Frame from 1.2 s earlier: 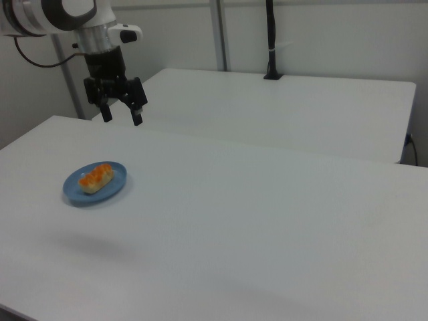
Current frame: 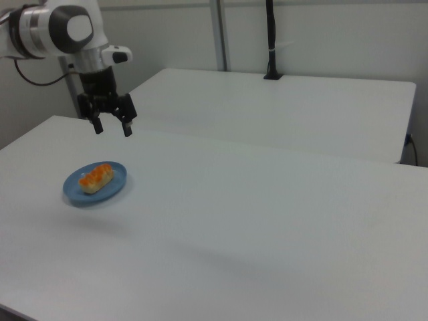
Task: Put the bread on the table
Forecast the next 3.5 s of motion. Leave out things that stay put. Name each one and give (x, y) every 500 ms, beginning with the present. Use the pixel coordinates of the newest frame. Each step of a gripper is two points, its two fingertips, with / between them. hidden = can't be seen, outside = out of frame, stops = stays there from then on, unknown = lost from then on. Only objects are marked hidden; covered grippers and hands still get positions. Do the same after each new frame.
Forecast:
golden bread roll: (96, 179) (96, 179) (97, 175) (97, 172) (98, 168) (140, 170) (160, 182) (171, 193)
gripper: (128, 136)/(101, 134) (109, 156)/(88, 151) (105, 178)/(85, 172) (100, 181)/(84, 176) (98, 173)/(92, 172) (137, 166)/(130, 165) (177, 197)/(162, 197) (176, 157)/(151, 158)

